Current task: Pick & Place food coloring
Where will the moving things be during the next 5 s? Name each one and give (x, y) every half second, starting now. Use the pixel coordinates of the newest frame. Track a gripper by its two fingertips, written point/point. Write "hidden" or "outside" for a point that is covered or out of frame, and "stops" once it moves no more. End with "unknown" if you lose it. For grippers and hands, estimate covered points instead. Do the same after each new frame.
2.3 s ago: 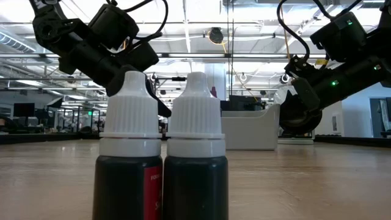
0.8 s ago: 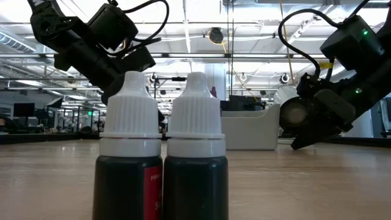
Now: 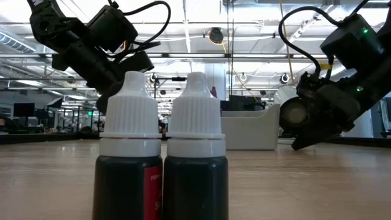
robot's left gripper: (162, 124)/(162, 125) (150, 134)/(149, 136) (147, 116)/(146, 117) (146, 115)/(144, 116) (149, 116)/(148, 116) (148, 115)/(147, 116) (150, 108)/(148, 109) outside outside (127, 5)/(122, 4) (131, 49)/(129, 50)
robot's right gripper: (297, 150)/(297, 150) (291, 136)/(291, 136) (285, 122)/(285, 122) (281, 121)/(281, 121) (279, 122)/(279, 122) (277, 122)/(277, 122) (276, 122)/(276, 122) (276, 122)/(276, 122) (280, 127)/(280, 127) (276, 115)/(276, 115) (237, 31)/(237, 31)

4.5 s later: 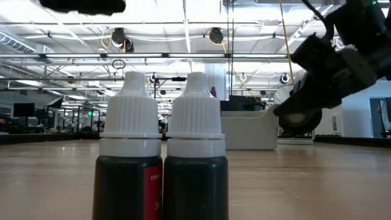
robot's left gripper: (127, 5)/(122, 4) (131, 49)/(129, 50) (130, 60)/(127, 61) (127, 66)/(125, 67) stops
robot's right gripper: (276, 115)/(276, 115) (237, 31)/(237, 31) (160, 26)/(160, 26) (200, 61)/(166, 64) (199, 94)/(163, 93) (201, 61)/(163, 75) (192, 107)/(158, 112) (197, 125)/(169, 128) (188, 122)/(172, 124) (196, 119)/(186, 120) (225, 29)/(224, 30)

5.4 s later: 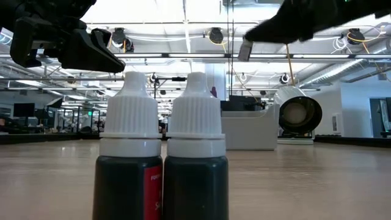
small dark food coloring bottle: (246, 47) (240, 73) (233, 99) (232, 115) hidden hidden hidden hidden hidden hidden hidden
robot's right gripper: (244, 37)/(244, 38) (238, 81)/(240, 80) (232, 93)/(234, 93) (230, 113)/(232, 113) (230, 122)/(232, 122) (229, 122)/(233, 122) (232, 71)/(235, 72) (272, 78)/(272, 78) (286, 92)/(286, 92) (290, 117)/(290, 117) (278, 120)/(278, 120)

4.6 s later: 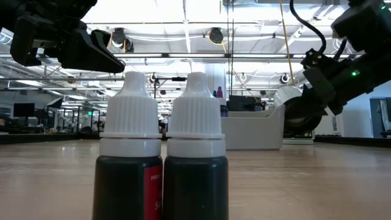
robot's left gripper: (126, 69)/(124, 70) (126, 69)/(124, 70) (126, 69)/(124, 70) (124, 74)/(122, 75) (124, 73)/(122, 74) (114, 78)/(110, 78) (112, 23)/(111, 23) outside outside (179, 18)/outside (160, 72)/(93, 22)
robot's right gripper: (287, 118)/(287, 118) (278, 121)/(278, 121) (279, 123)/(279, 123) (285, 107)/(285, 107) (296, 2)/(296, 2) outside outside outside outside (309, 7)/(309, 7) (309, 7)/(309, 7)

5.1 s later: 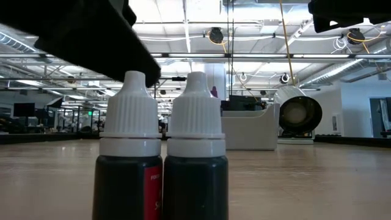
red-labeled food coloring bottle: (129, 153) (129, 153) (129, 153) (129, 153) (130, 153) (133, 153) (134, 153) (133, 153) (131, 122) (127, 6) hidden
robot's left gripper: (159, 78)/(92, 30) (175, 103)/(119, 75) (173, 109)/(119, 86) (167, 125)/(120, 121) (169, 123)/(126, 120) (168, 185)/(131, 218) (172, 174)/(125, 200) (169, 176)/(140, 192) (165, 177)/(149, 185) outside (274, 22)/(281, 14)

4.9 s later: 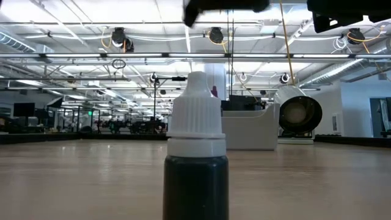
red-labeled food coloring bottle: hidden hidden hidden hidden hidden hidden hidden (260, 61) (254, 78) (251, 101) (251, 111)
robot's left gripper: (261, 0)/outside (283, 46)/(290, 42) (292, 11)/(300, 3) (302, 7)/outside (268, 52)/(275, 49) (258, 90)/(265, 89) (260, 102)/(267, 102) (272, 68)/(275, 70) (258, 85)/(257, 86) (255, 107)/(254, 109) (256, 119)/(254, 121)
robot's right gripper: (307, 4)/(307, 4) (308, 8)/(308, 8) (308, 3)/(307, 3) outside outside outside outside outside outside outside outside

